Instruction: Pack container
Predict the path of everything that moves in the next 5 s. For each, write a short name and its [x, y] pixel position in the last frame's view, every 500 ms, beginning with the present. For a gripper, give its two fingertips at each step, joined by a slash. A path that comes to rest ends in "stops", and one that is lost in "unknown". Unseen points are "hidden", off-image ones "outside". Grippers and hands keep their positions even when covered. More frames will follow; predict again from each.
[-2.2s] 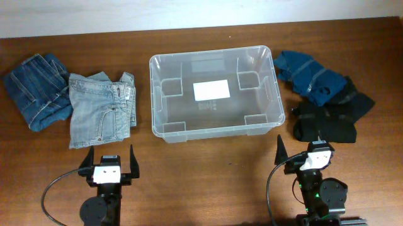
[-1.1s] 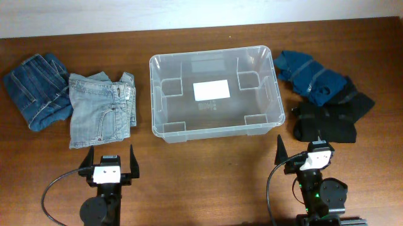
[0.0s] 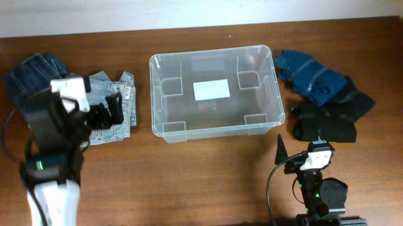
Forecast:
light blue folded jeans: [102, 110] [102, 110] [102, 110] [103, 110] [107, 109] [111, 108] [110, 85] [106, 55] [161, 50] [187, 70] [201, 87]
left gripper: [119, 93]/[122, 121] [102, 79]/[108, 98] [91, 92]/[96, 105] [83, 102]/[88, 111] [90, 105]/[93, 112] [97, 108]/[98, 112] [98, 79]/[98, 83] [99, 42]/[97, 46] [155, 35]/[154, 40] [189, 50]/[188, 55] [212, 63]/[210, 69]

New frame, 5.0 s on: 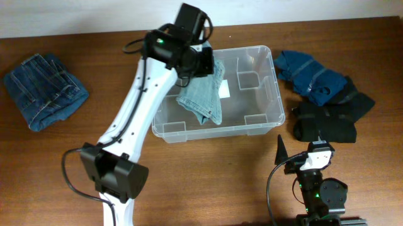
light blue folded jeans: [201, 87] [200, 95] [195, 100] [190, 99] [186, 99] [187, 99] [190, 99] stops
left gripper: [212, 63]/[210, 69] [213, 70]/[212, 77] [205, 75]/[203, 82] [193, 69]/[189, 74] [185, 68]/[180, 72] [184, 77]/[177, 80] [182, 89]/[174, 91] [179, 81]/[168, 82] [131, 60]/[128, 68] [72, 36]/[78, 54] [3, 65]/[8, 77]

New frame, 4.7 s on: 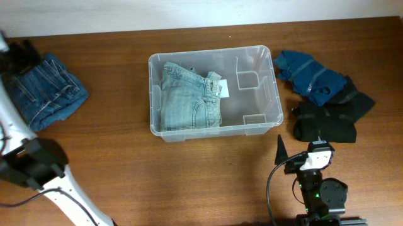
light blue folded jeans: [191, 99] [191, 99] [191, 99] [191, 99] [191, 99] [191, 99] [191, 99] [191, 99] [191, 99] [185, 98] [164, 97]
dark blue folded jeans: [43, 91] [44, 91] [45, 91] [51, 87] [74, 76] [115, 73] [157, 71] [195, 69] [197, 83] [192, 90] [173, 92]
clear plastic bin: [215, 93] [215, 93] [215, 93] [215, 93] [215, 93] [215, 93] [215, 93] [215, 93] [215, 93] [209, 92] [187, 89]
left gripper: [30, 41]/[40, 60] [9, 70]/[12, 81] [23, 81]/[23, 89] [38, 87]/[35, 93] [58, 80]/[56, 85] [104, 71]/[102, 76] [150, 63]/[147, 68] [192, 55]/[190, 61] [196, 65]/[193, 71] [195, 73]/[191, 78] [185, 77]/[179, 80]

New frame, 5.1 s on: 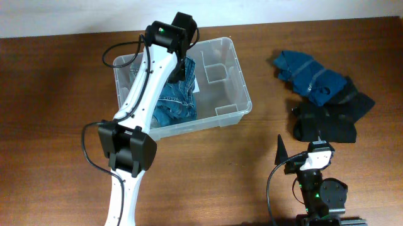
dark blue folded jeans: [167, 93] [165, 93] [164, 93] [163, 93] [162, 94] [161, 96] stops
left gripper: [183, 78]/[176, 81] [175, 74]/[166, 75] [170, 69]/[160, 70] [164, 76]/[154, 77] [158, 87]/[148, 89] [157, 80]/[147, 82] [205, 84]/[194, 84] [234, 97]/[225, 97] [247, 115]/[238, 112] [250, 121]/[242, 118] [204, 87]/[193, 85]

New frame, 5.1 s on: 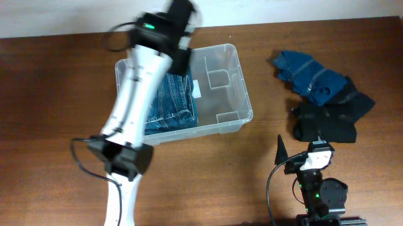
blue taped garment roll: [310, 77] [310, 77] [310, 77] [310, 77] [310, 77] [308, 77] [308, 78] [295, 51] [241, 53] [218, 67] [215, 88]
left gripper: [187, 74]/[175, 73] [84, 46]/[91, 68] [57, 48]/[66, 69] stops
right gripper: [279, 134]/[319, 134] [279, 134]/[319, 134] [281, 122]/[312, 117] [284, 103]/[302, 88] [291, 87]/[296, 67] [308, 88]/[311, 74] [324, 88]/[325, 79] [314, 64]/[315, 56] [248, 60]/[253, 53] [211, 73]/[218, 67] [205, 89]/[214, 81]

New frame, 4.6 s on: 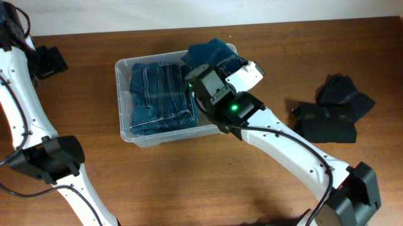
blue taped garment roll: [215, 70] [215, 93] stops
black taped garment roll: [325, 122] [325, 122] [325, 122] [325, 122] [320, 120] [309, 118] [305, 97] [252, 76] [213, 83] [211, 88] [210, 89]
right gripper: [205, 77]/[213, 70] [205, 92]/[215, 84] [251, 83]/[262, 65] [310, 111]/[314, 92] [336, 124]/[335, 108] [318, 118]/[318, 110] [313, 101]/[313, 95] [261, 87]/[260, 80] [219, 93]/[218, 85] [212, 100]/[211, 85] [206, 103]/[204, 83]

